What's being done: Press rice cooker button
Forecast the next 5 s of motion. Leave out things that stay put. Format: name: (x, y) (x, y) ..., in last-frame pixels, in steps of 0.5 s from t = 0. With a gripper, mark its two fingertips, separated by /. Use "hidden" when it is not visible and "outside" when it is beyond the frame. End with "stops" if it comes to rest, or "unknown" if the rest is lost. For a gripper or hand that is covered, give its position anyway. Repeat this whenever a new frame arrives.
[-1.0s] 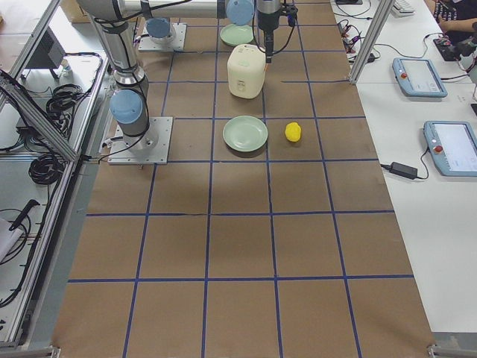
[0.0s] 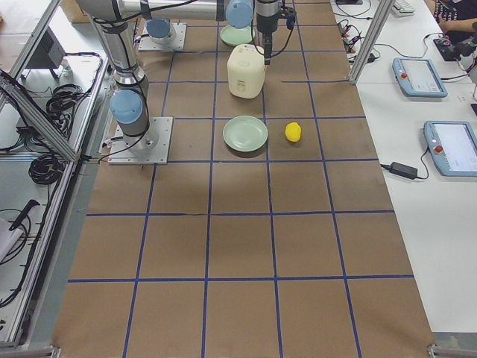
robot gripper: (268, 65)/(268, 63) (268, 65)/(268, 63) (263, 62)/(263, 60) (251, 60)/(251, 58) (241, 57)/(241, 56) (240, 59)/(240, 57) (239, 60)/(239, 59) (239, 61)/(239, 60) (239, 63)/(239, 61) (241, 62)/(241, 61) (246, 60)/(246, 59)

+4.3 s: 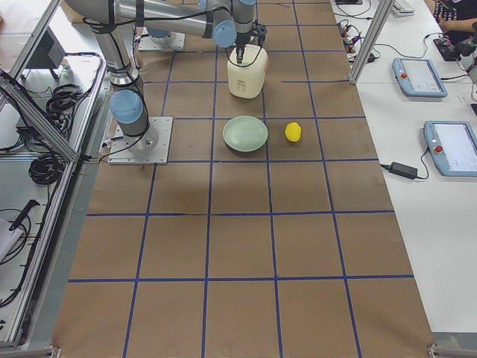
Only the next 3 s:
robot gripper: (239, 63)/(239, 62) (244, 61)/(244, 60) (248, 59)/(248, 57) (253, 57)/(253, 56) (257, 60)/(257, 58) (261, 63)/(261, 61) (264, 65)/(264, 63)

